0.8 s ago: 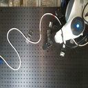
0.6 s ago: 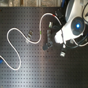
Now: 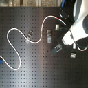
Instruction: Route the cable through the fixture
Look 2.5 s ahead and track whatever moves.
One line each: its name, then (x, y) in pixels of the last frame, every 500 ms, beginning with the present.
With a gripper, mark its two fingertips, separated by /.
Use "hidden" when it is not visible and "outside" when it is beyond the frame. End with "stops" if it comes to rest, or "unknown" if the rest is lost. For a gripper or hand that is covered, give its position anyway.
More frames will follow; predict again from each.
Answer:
robot gripper: (72, 35)/(73, 34) (75, 36)/(76, 36) (75, 38)/(76, 37) (73, 39)/(74, 38) (73, 41)/(74, 40) (72, 41)/(74, 40)

